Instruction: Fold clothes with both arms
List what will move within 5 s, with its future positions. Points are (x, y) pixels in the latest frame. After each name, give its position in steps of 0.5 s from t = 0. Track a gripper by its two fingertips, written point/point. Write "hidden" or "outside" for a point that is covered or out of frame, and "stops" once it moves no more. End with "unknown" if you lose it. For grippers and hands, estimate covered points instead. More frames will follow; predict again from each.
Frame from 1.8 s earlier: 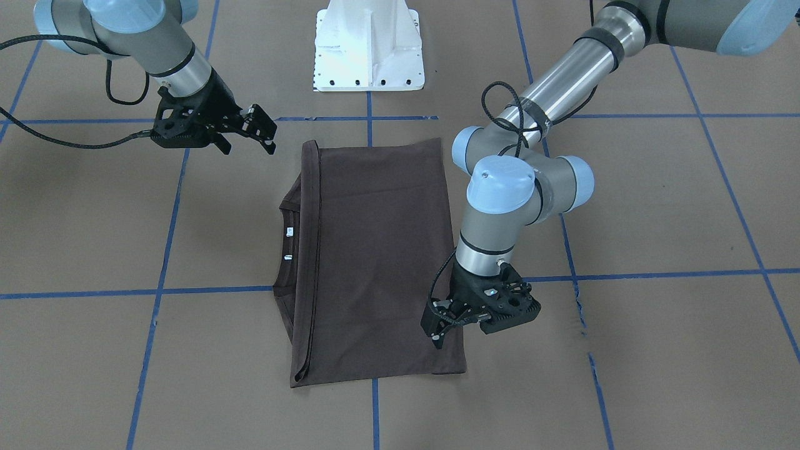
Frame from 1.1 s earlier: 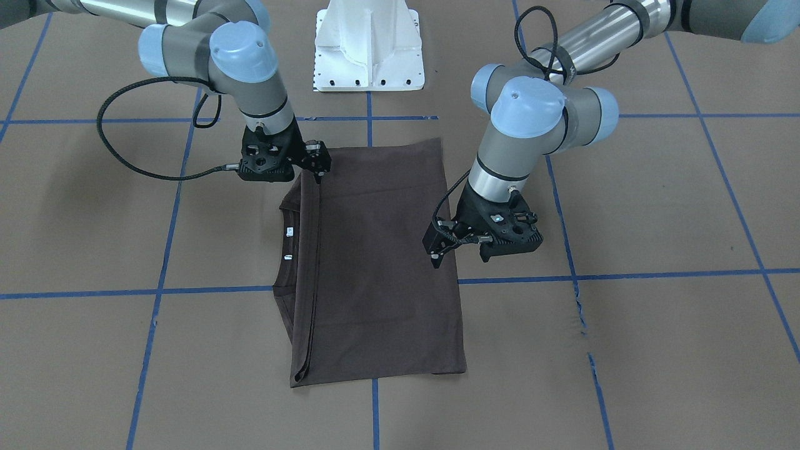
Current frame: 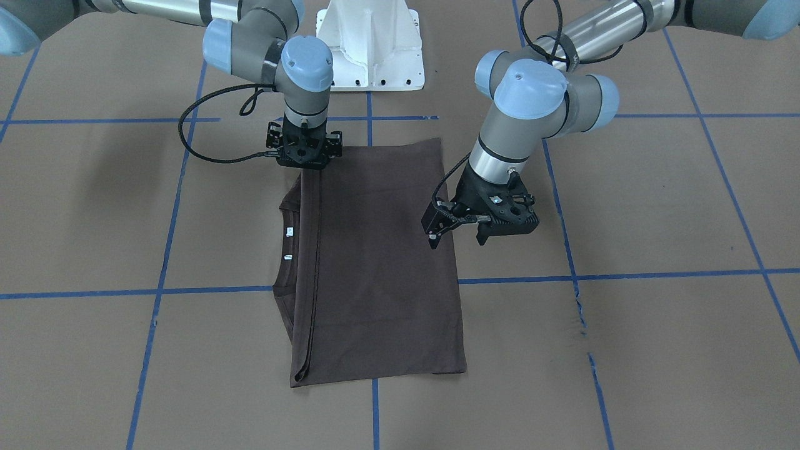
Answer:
robot's right gripper: (324, 160)/(284, 155) (319, 161)/(278, 156) (315, 163)/(274, 158) (309, 165)/(268, 160) (291, 172)/(249, 166) (277, 177)/(234, 171) (304, 174)/(260, 175) (315, 163)/(272, 166) (313, 158)/(272, 162) (308, 164)/(267, 167) (298, 169)/(257, 172)

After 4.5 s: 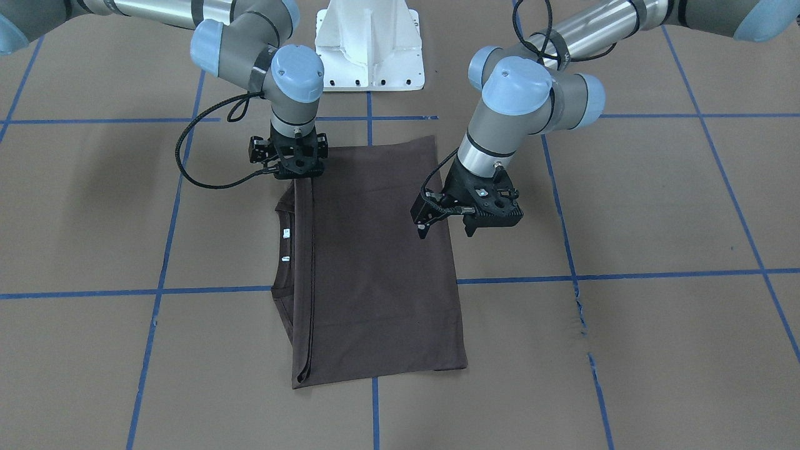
robot's left gripper: (465, 236)/(422, 237) (464, 236)/(421, 237) (463, 235)/(419, 236) (461, 232)/(417, 232) (458, 185)/(419, 191) (438, 131)/(405, 144) (436, 131)/(404, 145) (442, 142)/(411, 157) (438, 147)/(415, 159) (424, 151)/(423, 151) (423, 144)/(423, 145)
robot's right gripper: (307, 164)/(267, 167) (298, 170)/(257, 172) (274, 176)/(232, 178) (266, 178)/(220, 180) (280, 151)/(231, 157) (295, 139)/(247, 147) (298, 138)/(250, 146) (298, 138)/(250, 147) (297, 139)/(249, 148) (296, 139)/(248, 147) (303, 139)/(258, 138)

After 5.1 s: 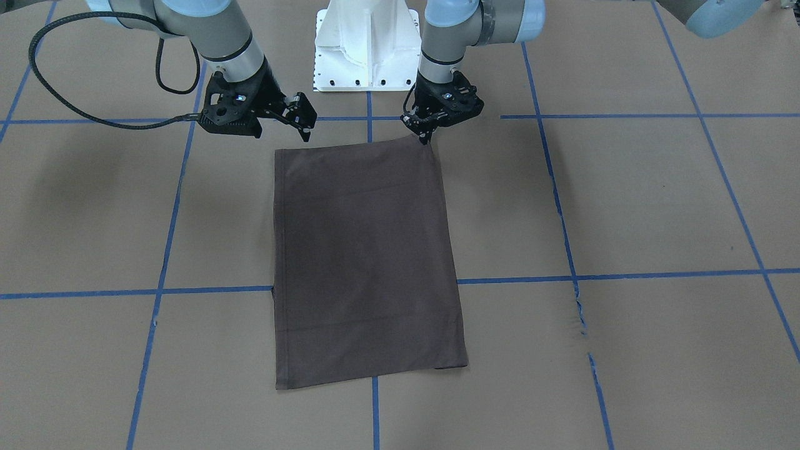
robot's right gripper: (305, 138)/(261, 136) (320, 147)/(288, 132) (322, 160)/(295, 139) (322, 164)/(296, 143) (319, 164)/(293, 142) (318, 165)/(292, 143) (318, 164)/(293, 144) (316, 163)/(295, 146) (317, 155)/(313, 152) (316, 154)/(315, 153) (329, 160)/(308, 144)

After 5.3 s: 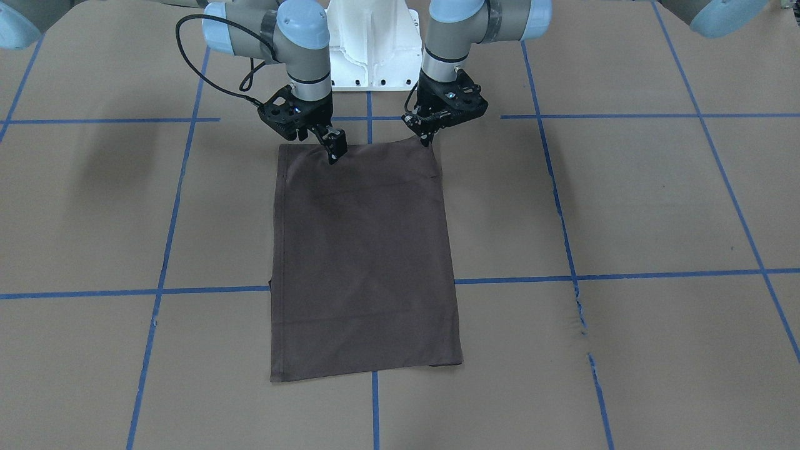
dark brown T-shirt: (364, 259) (363, 258) (362, 256) (361, 255) (360, 249) (359, 242) (362, 236) (366, 230) (369, 225) (371, 244) (370, 247)
robot's left gripper: (425, 146)/(425, 147) (425, 146)/(424, 146) (425, 146)/(424, 146) (425, 146)/(425, 146) (425, 146)/(425, 146) (423, 128)/(422, 129) (417, 79)/(416, 79) (418, 79)/(417, 80) (428, 156)/(427, 156) (441, 236)/(438, 237) (516, 288)/(474, 303)
robot's right gripper: (332, 162)/(305, 140) (330, 164)/(303, 142) (328, 164)/(306, 145) (327, 161)/(314, 150) (327, 155)/(325, 154) (326, 142)/(324, 141) (332, 106)/(330, 105) (330, 121)/(328, 120) (325, 190)/(323, 189) (330, 268)/(322, 262) (322, 318)/(288, 298)

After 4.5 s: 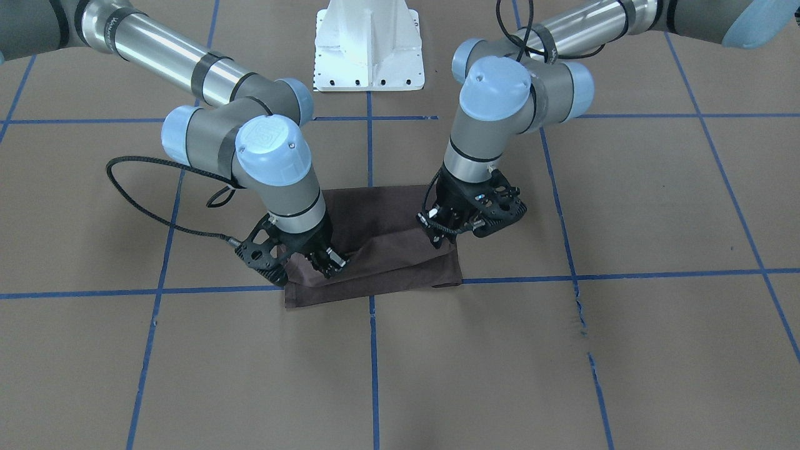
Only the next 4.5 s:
robot's left gripper: (443, 239)/(439, 240) (517, 288)/(475, 304) (551, 260)/(503, 265) (719, 271)/(657, 262) outside outside outside outside stops
robot's right gripper: (330, 270)/(321, 264) (322, 318)/(287, 297) (286, 298)/(238, 280) (94, 278)/(33, 279) outside outside outside outside outside outside

